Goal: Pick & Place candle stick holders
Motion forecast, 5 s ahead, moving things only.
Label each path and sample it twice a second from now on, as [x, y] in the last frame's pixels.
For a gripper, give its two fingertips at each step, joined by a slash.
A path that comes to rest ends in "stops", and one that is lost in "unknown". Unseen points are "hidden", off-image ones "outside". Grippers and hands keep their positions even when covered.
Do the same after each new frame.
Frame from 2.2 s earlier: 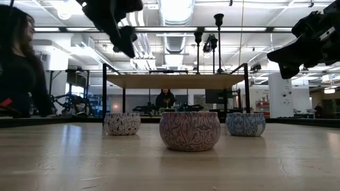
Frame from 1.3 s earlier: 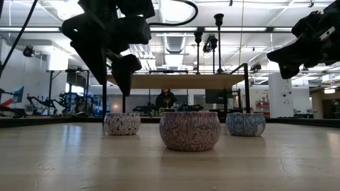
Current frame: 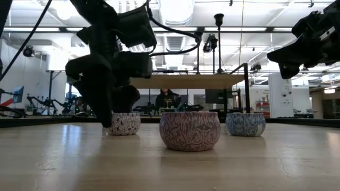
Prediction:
white patterned candle holder: [122, 124] [122, 124] [124, 124] [125, 124] [127, 109] [128, 95] [131, 80] [134, 66] [137, 60] [138, 69] [134, 71]
robot's left gripper: [127, 127]/[109, 123] [133, 127]/[115, 124] [138, 126]/[121, 129] [139, 127]/[122, 130] [134, 125]/[121, 128] [139, 96]/[126, 94] [151, 53]/[140, 43] [143, 58]/[138, 53] [141, 65]/[142, 62] [138, 73]/[141, 70] [133, 79]/[136, 77]

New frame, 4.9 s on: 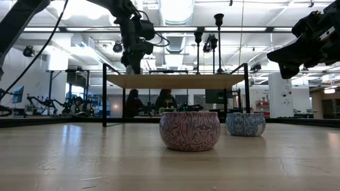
robot's left gripper: [134, 77]/[137, 75] [133, 83]/[137, 80] [134, 84]/[137, 81] [133, 84]/[136, 81] [133, 84]/[136, 81] [133, 81]/[136, 78] [133, 72]/[136, 69] [139, 56]/[145, 51] [156, 15]/[156, 3] [163, 5]/outside [159, 31]/[154, 15]

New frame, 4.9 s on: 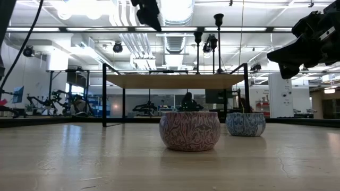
pink patterned candle holder: [190, 131] [190, 131] [190, 131] [190, 131] [190, 131] [190, 131] [190, 131] [190, 131] [192, 123] [195, 104] [192, 63]
robot's left gripper: [158, 30]/[155, 15] [172, 28]/[160, 7] [182, 28]/[162, 0] [176, 58]/[136, 39] [186, 97]/[151, 92] [194, 126]/[158, 131] [202, 130]/[169, 135] [203, 130]/[173, 134] [202, 129]/[179, 134] [205, 108]/[187, 106] [194, 72]/[184, 63]

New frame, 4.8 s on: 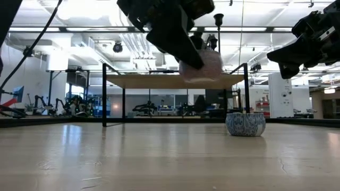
pink patterned candle holder: [200, 66] [176, 57] [165, 59] [155, 63] [150, 67] [149, 72] [149, 75] stops
robot's left gripper: [206, 75]/[195, 66] [180, 65]/[174, 57] [161, 58]/[159, 53] [151, 66]/[152, 63] [153, 71]/[151, 70] [151, 77]/[149, 76] [150, 77]/[148, 76] [151, 77]/[149, 75] [152, 77]/[150, 75] [151, 74]/[150, 71] [156, 57]/[156, 52]

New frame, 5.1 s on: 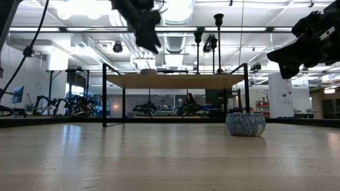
robot's left gripper: [156, 53]/[158, 48] [169, 7]/outside outside [133, 7]/outside [117, 40]/[105, 31] [116, 58]/[106, 53] [114, 74]/[106, 66] [110, 72]/[100, 64] [96, 57]/[83, 46] [88, 49]/[71, 40] [89, 51]/[73, 43]

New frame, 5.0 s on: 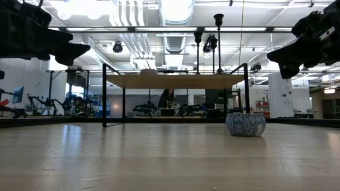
blue patterned candle holder: [245, 125] [245, 125] [245, 125] [245, 125] [245, 125] [245, 125] [237, 125] [212, 124] [183, 124] [169, 123] [164, 123]
robot's right gripper: [268, 57]/[268, 57] [268, 57]/[268, 57] [266, 43]/[266, 43] [277, 64]/[277, 65] [284, 95]/[284, 95] [277, 121]/[277, 121] [260, 129]/[260, 129] [229, 120]/[229, 120] [203, 128]/[203, 128] [177, 113]/[177, 113] [206, 82]/[206, 82]

